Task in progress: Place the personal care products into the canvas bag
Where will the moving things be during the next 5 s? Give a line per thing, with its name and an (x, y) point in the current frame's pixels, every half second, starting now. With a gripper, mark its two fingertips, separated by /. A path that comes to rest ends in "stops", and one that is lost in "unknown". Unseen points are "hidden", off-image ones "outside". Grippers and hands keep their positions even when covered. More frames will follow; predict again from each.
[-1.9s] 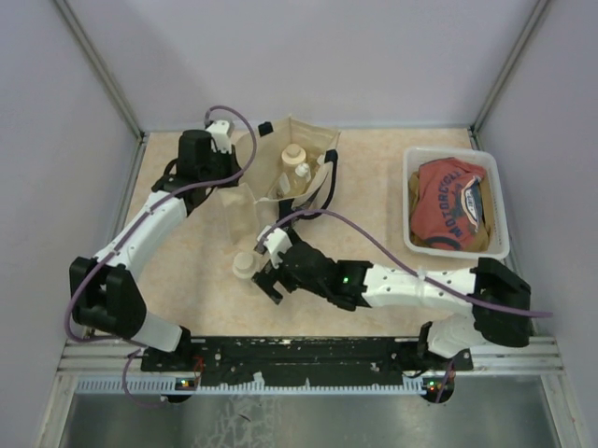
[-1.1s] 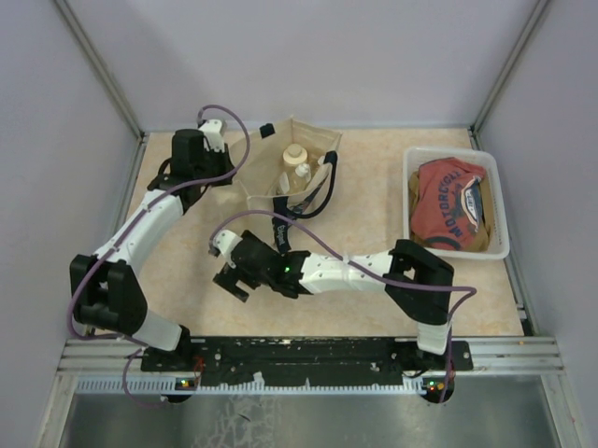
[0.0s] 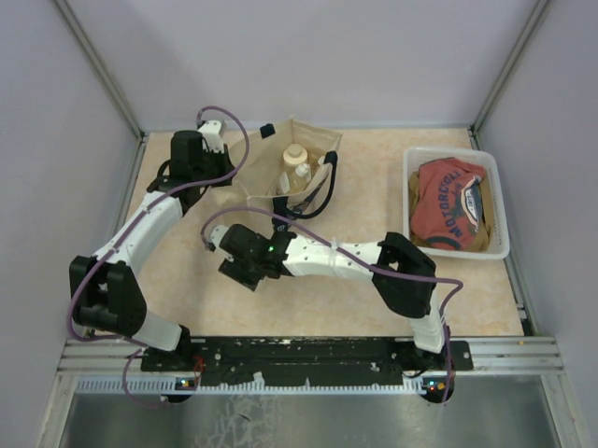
robot's right gripper: (247, 279)/(257, 260) (247, 284)/(263, 254) (251, 267)/(266, 236) (256, 280)/(268, 248) (253, 285)/(265, 254) (252, 286)/(262, 257) (256, 283)/(265, 261) (280, 281)/(293, 261) (304, 233)/(326, 215) (304, 172)/(330, 155) (287, 170)/(308, 155)

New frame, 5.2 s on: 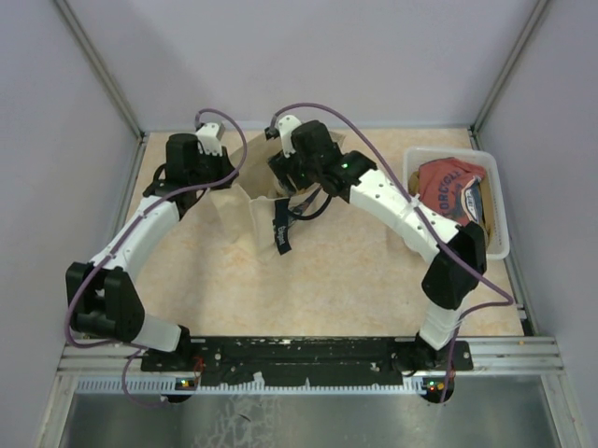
robot's left gripper: (235, 172)/(237, 172) (235, 172)/(237, 172) (235, 172)/(238, 172) (235, 172)/(238, 172) (235, 172)/(238, 172) (235, 172)/(238, 172) (235, 172)/(238, 172) (235, 171)/(238, 172) (230, 168)/(242, 169) (214, 148)/(243, 153) (174, 163)/(209, 164)
robot's right gripper: (283, 182)/(302, 166) (276, 189)/(295, 174) (271, 186)/(291, 173) (270, 178)/(290, 166) (272, 166)/(291, 154) (272, 173)/(290, 162) (273, 180)/(291, 169) (272, 183)/(291, 170) (278, 174)/(305, 157) (315, 153)/(351, 137) (368, 194)/(406, 188)

